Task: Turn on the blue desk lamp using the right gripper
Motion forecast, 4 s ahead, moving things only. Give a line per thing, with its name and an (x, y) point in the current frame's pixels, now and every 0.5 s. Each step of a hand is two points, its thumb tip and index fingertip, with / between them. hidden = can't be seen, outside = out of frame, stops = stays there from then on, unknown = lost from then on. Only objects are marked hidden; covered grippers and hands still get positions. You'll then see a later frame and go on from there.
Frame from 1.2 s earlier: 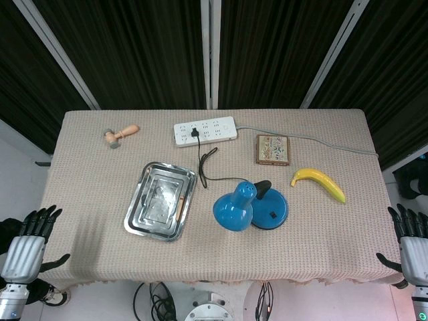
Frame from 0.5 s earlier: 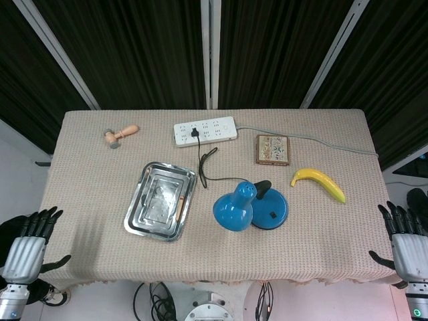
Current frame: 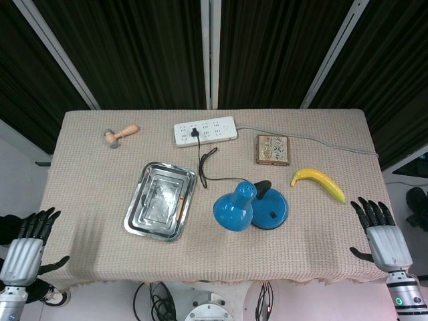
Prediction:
right robot hand: (350, 248)/(351, 202) (312, 257)/(295, 213) (298, 253)/(278, 213) (294, 251)/(274, 213) (294, 253)/(272, 214) (294, 254)/(272, 215) (294, 251)/(274, 215) (306, 243)/(293, 205) (324, 231)/(319, 188)

